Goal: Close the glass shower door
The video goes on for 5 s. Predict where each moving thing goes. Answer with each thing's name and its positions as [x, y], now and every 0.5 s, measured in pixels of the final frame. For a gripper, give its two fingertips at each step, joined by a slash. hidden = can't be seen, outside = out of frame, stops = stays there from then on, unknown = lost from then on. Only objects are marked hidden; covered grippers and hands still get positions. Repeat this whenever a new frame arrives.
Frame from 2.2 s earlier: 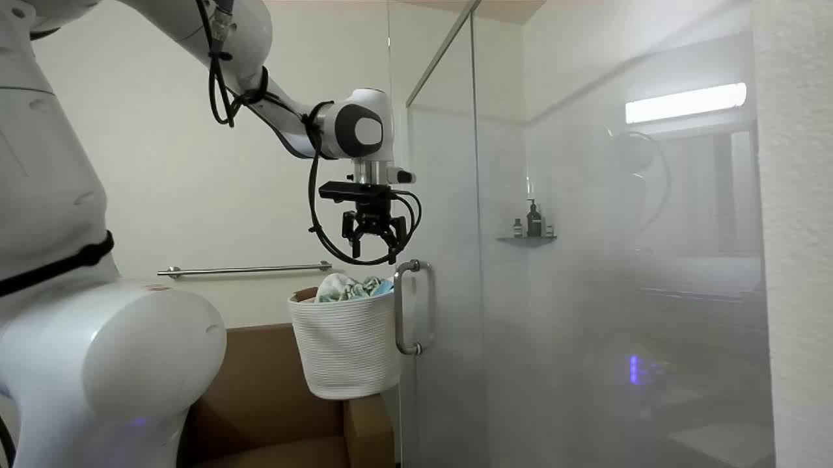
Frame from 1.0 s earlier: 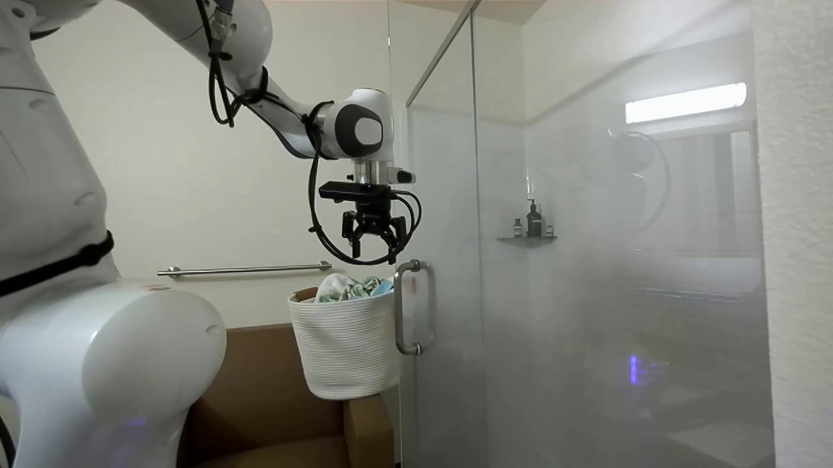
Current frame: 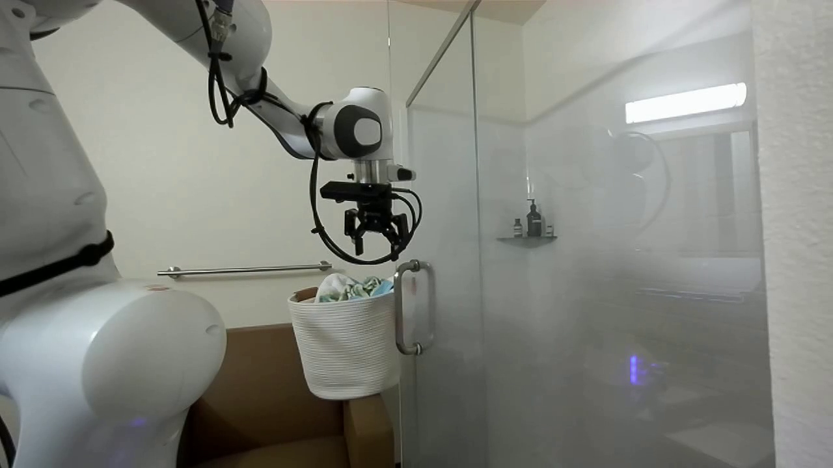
gripper: [394, 261]/[362, 255] [402, 254]/[370, 250] [407, 251]/[376, 247] [410, 246]/[379, 244] [411, 242]/[380, 241] [411, 241]/[380, 240] [411, 239]/[380, 238] stops

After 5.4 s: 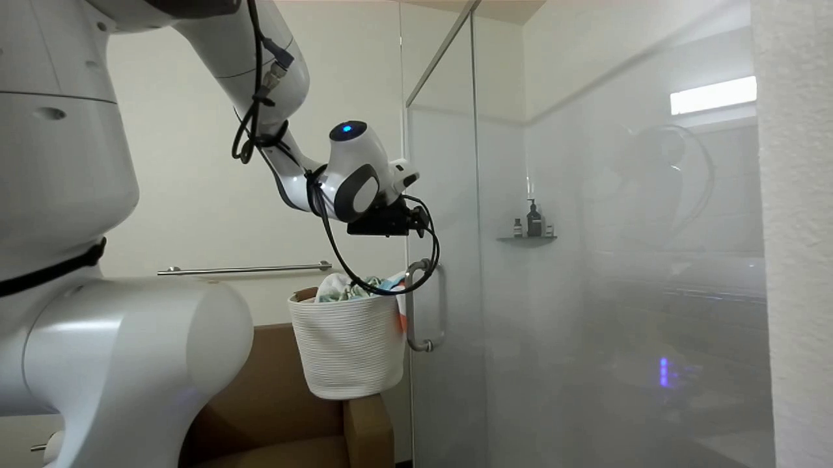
glass shower door: [584, 234] [586, 234] [588, 234] [589, 234] [590, 234] [593, 234] [595, 234] [606, 234] [617, 234] stops
gripper: [420, 235]/[389, 235] [427, 234]/[396, 235] [433, 233]/[402, 235] [438, 231]/[408, 234] [442, 229]/[412, 233] [447, 226]/[416, 232] [449, 225]/[419, 232] stops

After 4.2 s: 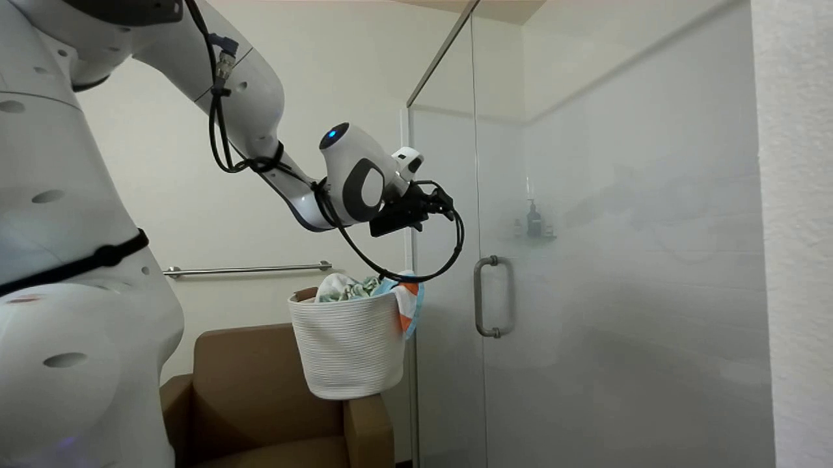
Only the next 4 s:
gripper: [451, 219]/[422, 228] [449, 218]/[421, 228] [447, 223]/[418, 232] [443, 236]/[415, 244] [433, 248]/[404, 255] [424, 255]/[393, 258] [415, 261]/[384, 262] [408, 265]/[376, 266] [404, 266]/[370, 266]

